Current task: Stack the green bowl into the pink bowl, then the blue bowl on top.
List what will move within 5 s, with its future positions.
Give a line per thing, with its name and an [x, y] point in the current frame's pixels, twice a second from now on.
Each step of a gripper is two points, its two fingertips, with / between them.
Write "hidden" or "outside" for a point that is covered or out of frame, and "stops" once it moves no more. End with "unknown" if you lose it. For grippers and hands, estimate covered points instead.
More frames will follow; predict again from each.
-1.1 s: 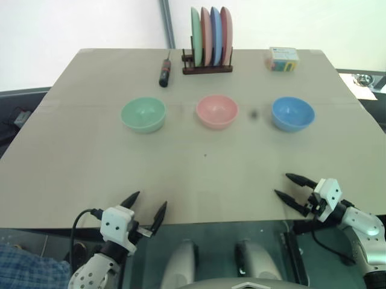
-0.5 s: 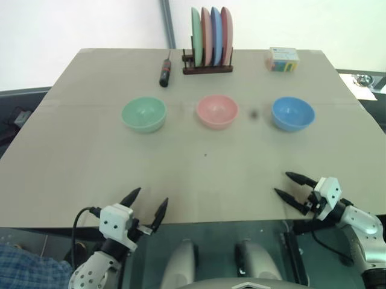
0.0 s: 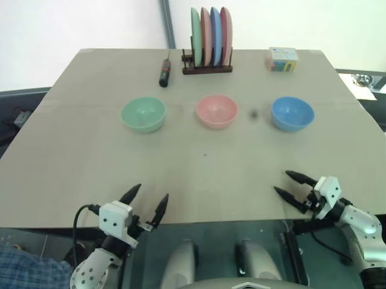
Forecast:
pink bowl: [217, 111] [213, 110] [210, 110] [209, 109] [214, 133] [219, 157] [223, 157] [221, 158] [223, 157] stops
green bowl: [144, 114] [138, 115] [135, 115] [135, 115] [135, 115] [135, 115] [140, 113] [137, 113] [136, 110] [136, 109] [165, 118]
left gripper: [141, 184]/[168, 193] [159, 176]/[184, 193] [164, 171]/[188, 190] [157, 176]/[183, 192] [160, 174]/[185, 191] [163, 172]/[186, 191] [151, 140]/[176, 154] [128, 116]/[147, 125] [135, 115]/[150, 125] [145, 115]/[155, 123] [173, 125]/[179, 134]
right gripper: [285, 172]/[274, 187] [256, 133]/[246, 149] [218, 111]/[214, 128] [212, 117]/[210, 127] [213, 140]/[219, 158] [215, 163]/[227, 189] [254, 119]/[253, 152] [271, 111]/[266, 140] [272, 108]/[266, 138] stops

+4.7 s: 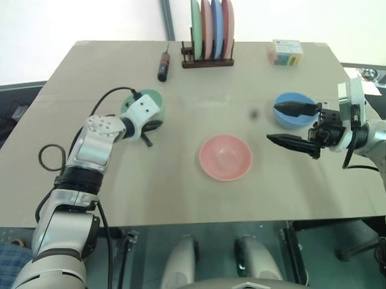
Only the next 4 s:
green bowl: [142, 108] [180, 125] [217, 143] [226, 148] [224, 151] [221, 153] [222, 153] [225, 153] [226, 153]
blue bowl: [294, 110] [294, 110] [294, 110] [293, 109] [292, 106] [287, 105] [267, 99] [238, 121] [227, 151]
left gripper: [153, 114]/[163, 122] [187, 132]/[191, 142] [221, 149]/[218, 163] [206, 130]/[210, 155] [162, 114]/[180, 138] [151, 123]/[171, 146] [153, 127]/[172, 151] [158, 126]/[175, 150] [157, 126]/[174, 149]
right gripper: [273, 107]/[267, 135] [272, 107]/[265, 136] [272, 108]/[264, 137] [272, 110]/[265, 134] [274, 115]/[265, 130] [274, 114]/[268, 125] [267, 109]/[258, 122] [243, 115]/[239, 140] [230, 118]/[235, 151]

